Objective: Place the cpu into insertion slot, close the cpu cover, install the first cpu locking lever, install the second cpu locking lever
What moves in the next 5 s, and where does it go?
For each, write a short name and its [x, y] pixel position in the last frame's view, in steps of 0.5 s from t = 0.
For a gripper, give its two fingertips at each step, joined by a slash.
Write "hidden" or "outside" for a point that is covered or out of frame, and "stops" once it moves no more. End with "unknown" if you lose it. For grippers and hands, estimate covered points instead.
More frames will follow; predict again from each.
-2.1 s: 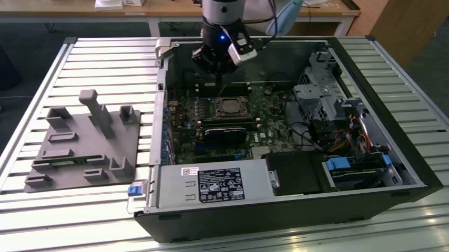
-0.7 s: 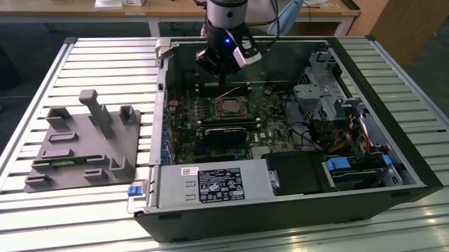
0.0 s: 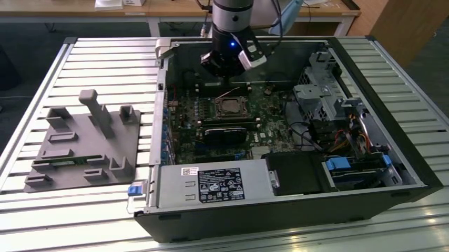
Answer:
gripper: [225, 90]/[225, 90] [226, 91]/[226, 91] [228, 92]/[228, 92] [229, 92]/[229, 92] [230, 93]/[230, 93] [230, 93]/[230, 93] [232, 93]/[232, 93] [233, 94]/[233, 94] stops

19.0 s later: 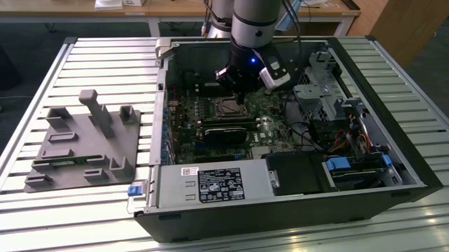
gripper: [239, 106]/[239, 106] [238, 106]/[238, 106] [238, 108]/[238, 108] [238, 110]/[238, 110] [238, 112]/[238, 112] [238, 112]/[238, 112] [237, 112]/[237, 112] [236, 113]/[236, 113] [229, 114]/[229, 114] [227, 114]/[227, 114] [226, 115]/[225, 115]

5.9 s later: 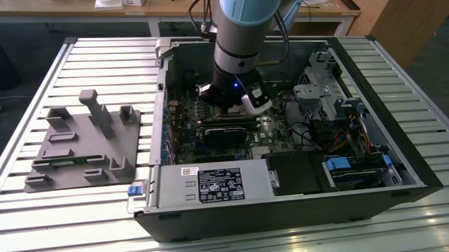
gripper: [223, 117]/[223, 117] [222, 119]/[222, 119] [222, 120]/[221, 120] [221, 120]/[221, 120] [219, 121]/[219, 121] [218, 121]/[218, 121] stops

